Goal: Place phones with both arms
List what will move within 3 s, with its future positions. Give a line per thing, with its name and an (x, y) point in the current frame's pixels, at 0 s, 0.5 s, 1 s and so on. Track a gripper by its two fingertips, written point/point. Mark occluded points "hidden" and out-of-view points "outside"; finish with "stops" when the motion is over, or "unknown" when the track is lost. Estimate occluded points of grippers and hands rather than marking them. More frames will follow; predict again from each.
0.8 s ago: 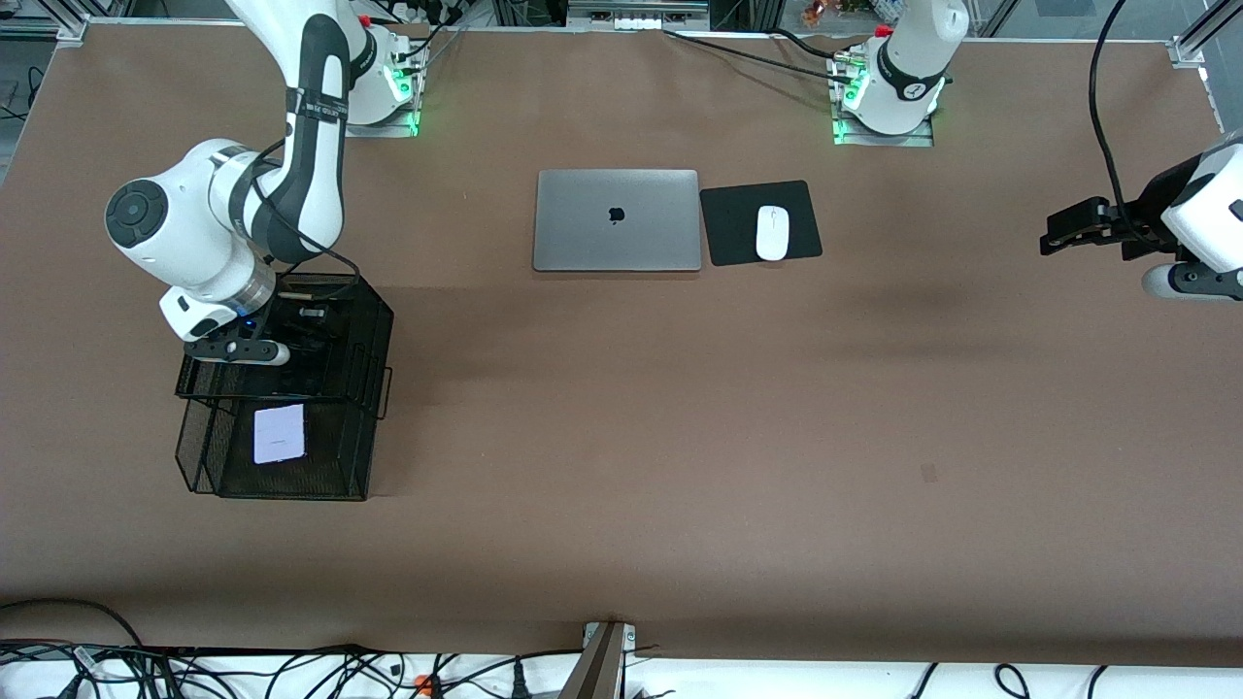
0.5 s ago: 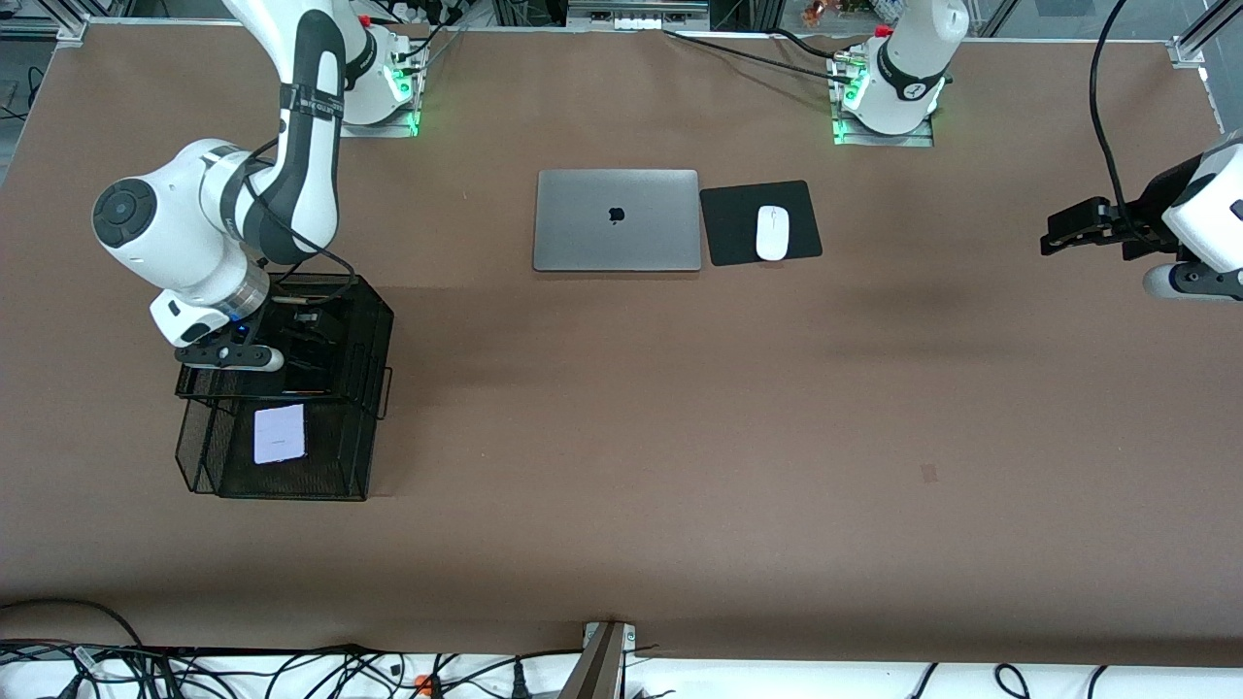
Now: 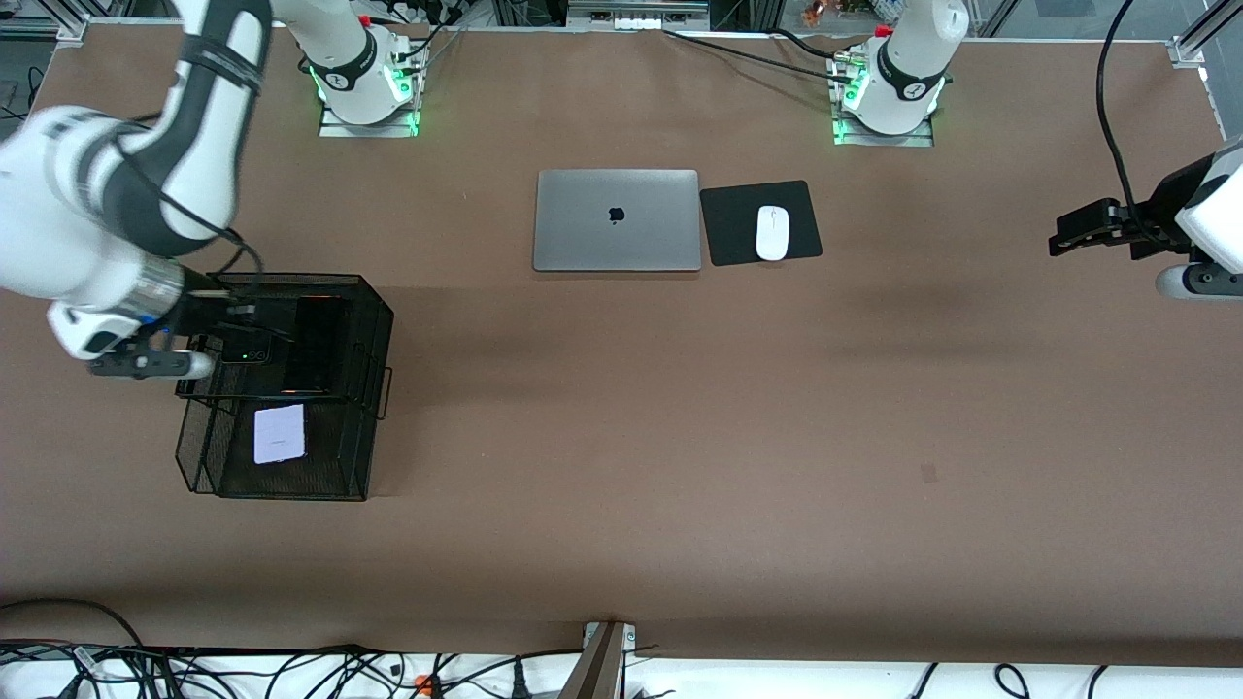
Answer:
robot's left gripper: (1053, 247)/(1129, 251) (1060, 247)/(1135, 251) (1071, 246)/(1147, 251) (1072, 246)/(1147, 251) (1072, 246)/(1147, 250) (1074, 246)/(1150, 251) (1079, 255)/(1157, 260)
robot's right gripper: (232, 333)/(289, 333) (196, 311)/(258, 312) (196, 313)/(260, 314) (213, 327)/(278, 332) (195, 329)/(264, 334) (139, 330)/(206, 334) (141, 314)/(208, 322)

